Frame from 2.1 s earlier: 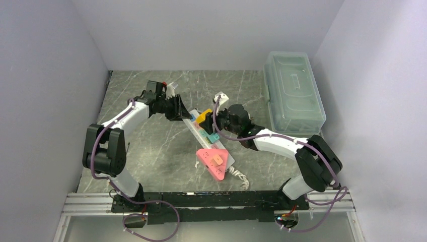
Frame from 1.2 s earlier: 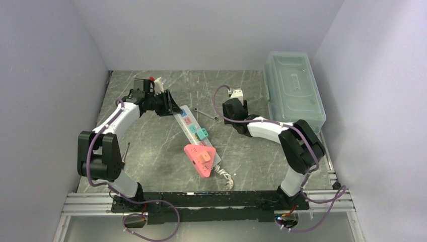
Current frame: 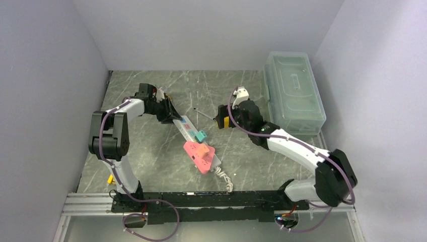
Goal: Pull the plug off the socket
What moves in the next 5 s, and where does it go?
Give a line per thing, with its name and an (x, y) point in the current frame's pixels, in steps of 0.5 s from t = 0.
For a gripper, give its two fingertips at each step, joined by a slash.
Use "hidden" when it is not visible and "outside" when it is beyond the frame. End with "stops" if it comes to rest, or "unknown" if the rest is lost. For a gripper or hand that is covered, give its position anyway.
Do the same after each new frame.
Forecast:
white power strip: (197, 142) (193, 146) (194, 146) (194, 146) (197, 144) (202, 140) (204, 139) (204, 139) (207, 138) stops
pink triangular socket adapter: (201, 155) (189, 168) (189, 167) (190, 166) (193, 163) (198, 158) (200, 156) (201, 155) (202, 153) stops
small peach plug: (203, 150) (180, 168) (183, 165) hidden hidden hidden hidden hidden hidden hidden hidden
teal plug: (201, 136) (190, 144) (192, 143) (193, 143) (193, 143) hidden (204, 136) (204, 136) (206, 134) hidden hidden
robot's left gripper: (177, 122)/(181, 119) (166, 125)/(178, 119) (146, 110)/(162, 104) (147, 117)/(163, 111) (153, 128)/(167, 121) (172, 145)/(183, 137) (181, 152)/(189, 144) (188, 153)/(193, 148) (192, 151)/(195, 147) stops
robot's right gripper: (216, 118)/(234, 113) (200, 147)/(213, 136) (190, 168)/(202, 156) (180, 171)/(192, 161) (184, 168)/(189, 164) (195, 156)/(200, 154) (196, 153)/(201, 152) (196, 153)/(201, 152) (197, 153)/(202, 151) stops

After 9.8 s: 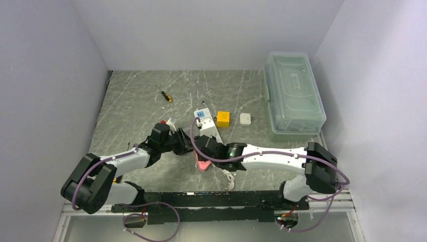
small peach plug: hidden (213, 128) hidden hidden hidden (253, 125) stops
robot's left gripper: (195, 148)/(199, 146) (195, 148)/(199, 145) (195, 148)/(199, 146) (195, 148)/(199, 146) (192, 154)/(199, 149) (190, 158)/(198, 152) (191, 160)/(200, 154) (190, 159)/(200, 152) (191, 158)/(200, 150) (194, 156)/(201, 149) (195, 152)/(200, 147)
robot's right gripper: (197, 150)/(202, 148) (217, 128)/(223, 127) (245, 129)/(250, 129) (241, 131)/(257, 131) (230, 141)/(246, 139) (219, 165)/(233, 160) (222, 170)/(230, 167) (222, 166)/(224, 166) (219, 165)/(221, 165) stops

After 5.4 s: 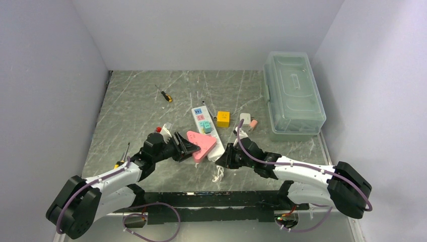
teal plug: (207, 127) (209, 126) (208, 126) (208, 126) (212, 128) (212, 127) (213, 128) (214, 128) (215, 128) (213, 128) (216, 127)

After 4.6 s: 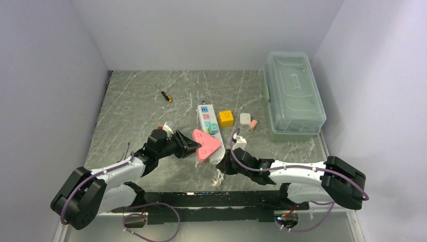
white power strip: (211, 134) (216, 133) (214, 134) (216, 134) (217, 134) (217, 133) (216, 132) (216, 131) (221, 132) stops
pink triangular socket adapter: (206, 144) (208, 142) (207, 144) (206, 142) (206, 144) (204, 146) (202, 148) (206, 152) (211, 152) (214, 150) (215, 150)
teal plug: (213, 128) (217, 127) (215, 128) (215, 127) (216, 127) (214, 127) (210, 126) (207, 127) (216, 129) (222, 130) (223, 130)
robot's left gripper: (198, 148)/(200, 144) (198, 144)/(200, 142) (197, 146)/(199, 143) (195, 145)/(197, 142) (192, 146)/(195, 144) (195, 148)/(198, 144) (190, 150)/(198, 141) (189, 153)/(197, 144) (192, 148)/(205, 144) (193, 154)/(205, 149) (195, 156)/(206, 149)
robot's right gripper: (218, 165)/(220, 165) (219, 163)/(221, 163) (217, 166)/(220, 165) (215, 164)/(218, 164) (216, 163)/(218, 163) (215, 166)/(217, 165) (217, 161)/(219, 161) (220, 158)/(222, 158) (227, 164)/(230, 164) (226, 156)/(240, 158) (229, 147)/(237, 149)

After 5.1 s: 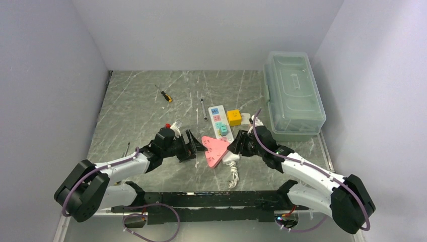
pink triangular socket adapter: (215, 150) (215, 150) (215, 149) (215, 149) (217, 147) (219, 145) (220, 144) (221, 141) stops
robot's left gripper: (196, 156)/(207, 149) (199, 158)/(210, 150) (205, 159)/(214, 151) (208, 157)/(216, 150) (213, 153)/(218, 148) (214, 152)/(217, 149) (216, 149)/(218, 147) (216, 146)/(218, 143) (214, 144)/(217, 142) stops
robot's right gripper: (228, 148)/(236, 149) (229, 147)/(233, 148) (230, 146)/(234, 146) (233, 147)/(236, 147) (232, 145)/(236, 146) (232, 155)/(241, 157) (229, 165)/(239, 165) (231, 163)/(234, 164) (230, 160)/(233, 160) (229, 163)/(232, 163) (230, 164)/(233, 164)

